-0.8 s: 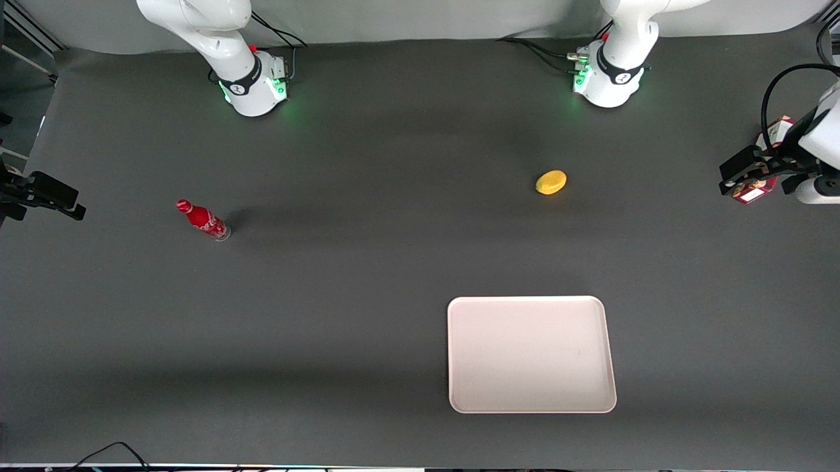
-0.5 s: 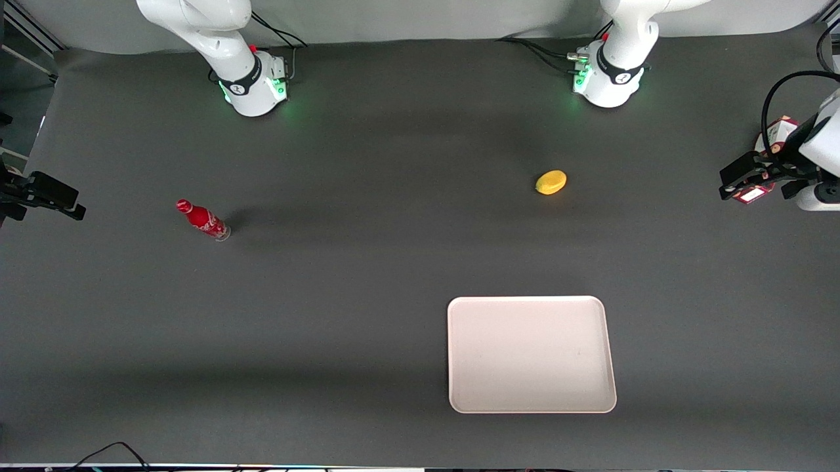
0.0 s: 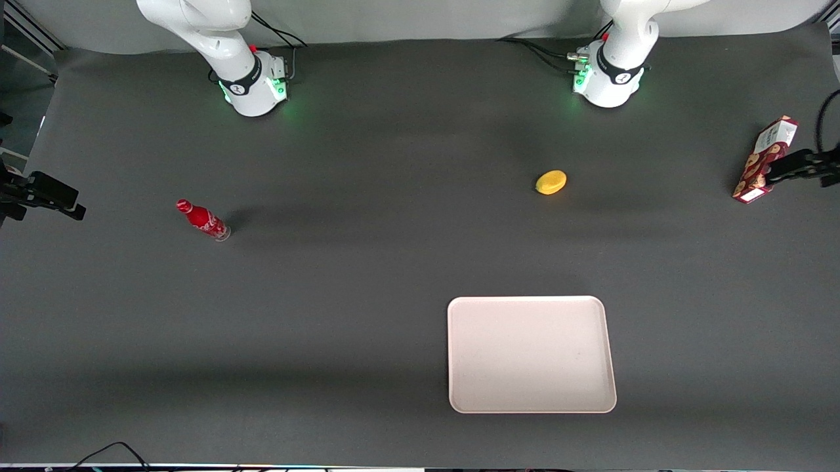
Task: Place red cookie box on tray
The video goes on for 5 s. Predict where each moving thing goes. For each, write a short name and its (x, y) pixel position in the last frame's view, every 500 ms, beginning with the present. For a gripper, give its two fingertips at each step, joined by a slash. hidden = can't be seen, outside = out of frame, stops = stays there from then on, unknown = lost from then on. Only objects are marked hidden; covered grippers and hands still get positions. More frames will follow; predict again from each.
red cookie box: (765, 160) (765, 160) (765, 160) (765, 160) (765, 160) (764, 159) (766, 166) (780, 199) (760, 245) (684, 291) (623, 325)
gripper: (768, 181)/(821, 182) (808, 158)/outside (786, 141)/(829, 148) (766, 140)/(804, 149) (751, 145)/(786, 155) (748, 149)/(775, 157) (760, 160)/(764, 161) (779, 194)/(782, 195) (761, 243)/(764, 244) (674, 291)/(678, 291) (607, 325)/(611, 325)

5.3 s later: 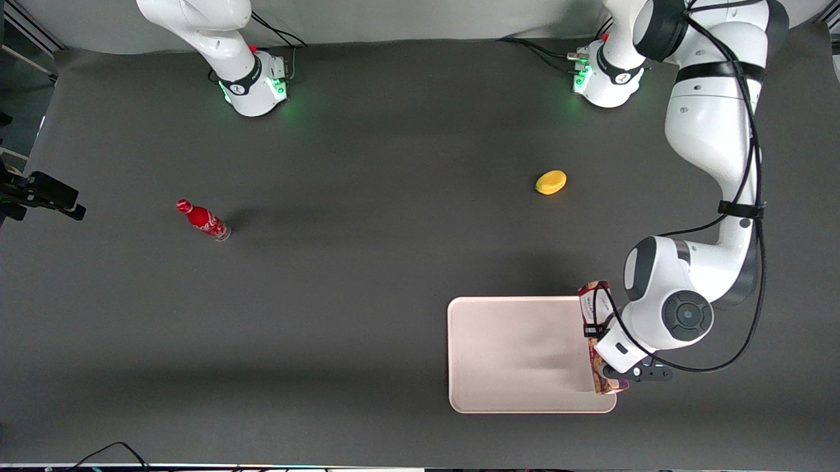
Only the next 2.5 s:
gripper: (599, 334)/(602, 334) (594, 338)/(598, 338) (584, 344)/(616, 344) (633, 323)/(678, 320) (717, 238)/(773, 230) (755, 160)/(818, 152)

